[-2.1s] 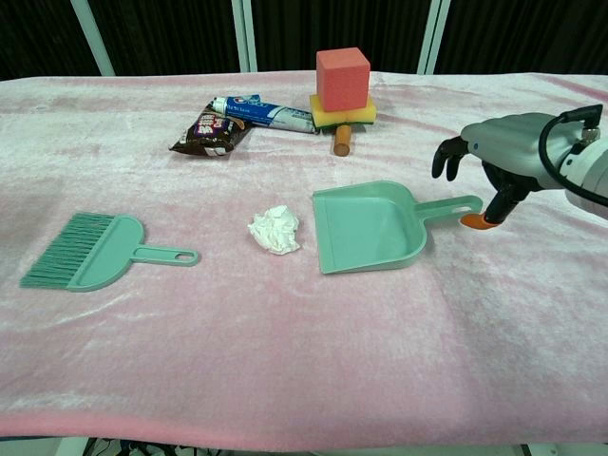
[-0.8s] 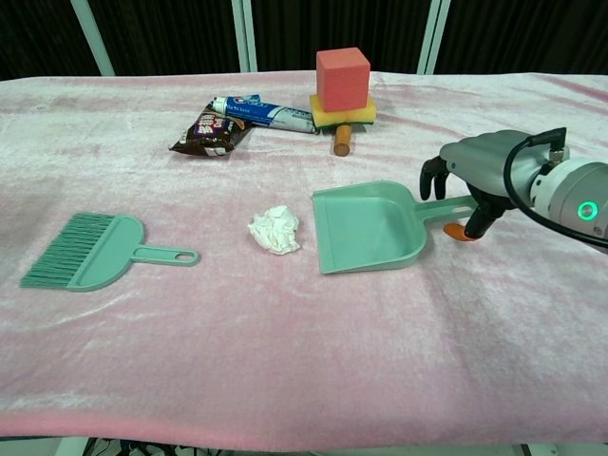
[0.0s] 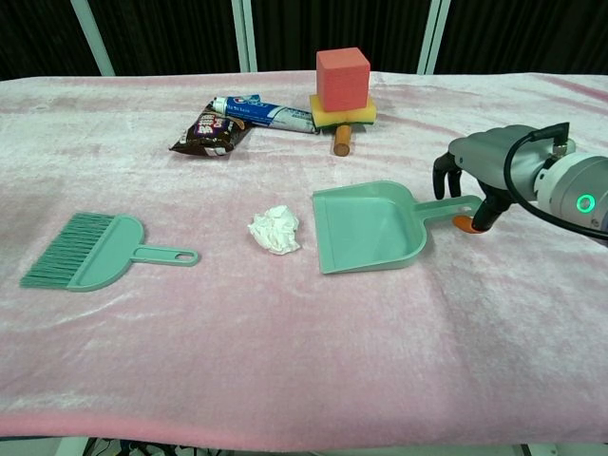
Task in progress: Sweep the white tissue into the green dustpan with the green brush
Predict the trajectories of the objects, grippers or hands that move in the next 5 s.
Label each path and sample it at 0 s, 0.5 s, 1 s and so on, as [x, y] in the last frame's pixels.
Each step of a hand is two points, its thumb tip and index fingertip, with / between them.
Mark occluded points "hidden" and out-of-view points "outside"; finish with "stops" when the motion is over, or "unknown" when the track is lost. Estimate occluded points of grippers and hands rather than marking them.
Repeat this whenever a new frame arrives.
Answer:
green dustpan: [379, 225] [378, 221] [372, 217] [371, 219] [373, 216] [376, 214] [381, 217] [385, 221] [382, 216] [388, 216] [405, 215]
green hand brush: [98, 253] [98, 253] [98, 253] [98, 253] [98, 253] [98, 253] [98, 254] [96, 257] [131, 231] [204, 205] [266, 203]
left robot hand: outside outside outside outside [70, 215]/[94, 168] [144, 260]/[163, 224] [157, 266]/[171, 236] [165, 272]/[172, 249] [200, 228]/[200, 205] [267, 181]/[261, 163] [326, 171]/[317, 152]
right robot hand: [454, 220]/[439, 198] [453, 220]/[443, 202] [447, 209]/[436, 192] [447, 209]/[434, 192] [449, 206]/[437, 189] [452, 204]/[440, 186] [456, 208]/[443, 191] [459, 211]/[447, 194] [457, 203]/[446, 186] [462, 201]/[450, 184] [481, 198]/[468, 183]

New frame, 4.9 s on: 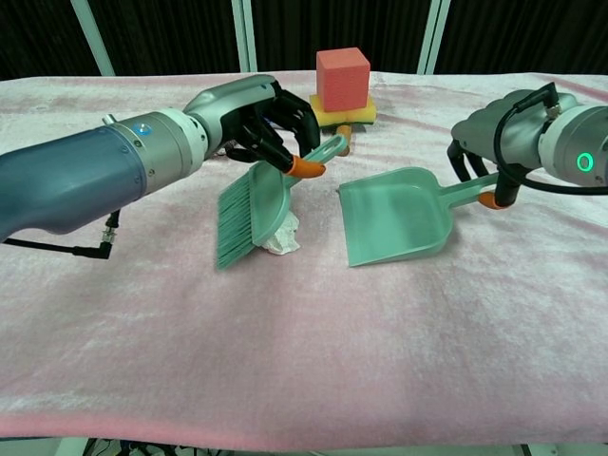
green dustpan: [404, 215] [415, 216] [414, 219] [406, 227] [399, 233] [392, 238] [389, 239] [390, 241] [398, 238] [405, 241] [409, 252]
green hand brush: [263, 202] [284, 209] [346, 192] [362, 167] [320, 175] [320, 199] [373, 187] [393, 148] [331, 116] [238, 124] [193, 141]
crumpled white tissue: [277, 223] hidden hidden [328, 221] [327, 221] [327, 221] hidden [365, 218] [379, 215] [385, 219] [384, 231]
crumpled white tissue: [275, 235] [277, 235] [316, 235] [328, 235] [327, 235] [327, 236] hidden [361, 230] [373, 226] [382, 240] [386, 278]
left robot hand: [323, 170]/[314, 151] [345, 176]/[336, 158] [414, 158]/[404, 138] [431, 121]/[419, 101] [383, 133]/[373, 114] [384, 164]/[374, 146] [446, 148]/[434, 128] [471, 96]/[456, 74] [401, 61]/[387, 37] [300, 76]/[288, 52] [254, 103]/[245, 80]
right robot hand: [480, 198]/[466, 182] [492, 203]/[479, 187] [491, 209]/[478, 193] [482, 214]/[469, 198] [475, 221]/[461, 204] [469, 226]/[455, 209] [466, 226]/[453, 210] [467, 228]/[454, 211] [476, 227]/[463, 211] [485, 233]/[468, 213] [496, 240]/[461, 200]

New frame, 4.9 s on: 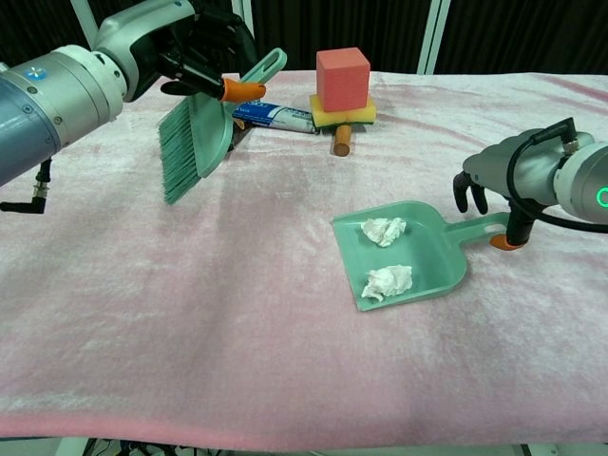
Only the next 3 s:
green hand brush: [204, 133] [161, 164] [118, 202] [142, 233] stops
crumpled white tissue: [388, 282] [381, 268] [376, 265] stops
left robot hand: [264, 90]/[254, 67] [227, 140]/[220, 116] [195, 207]/[198, 186] [179, 238]/[211, 187] outside outside outside
right robot hand: [491, 240]/[463, 211] [509, 237]/[456, 169] [533, 215]/[479, 143] [534, 215]/[479, 143] outside outside outside

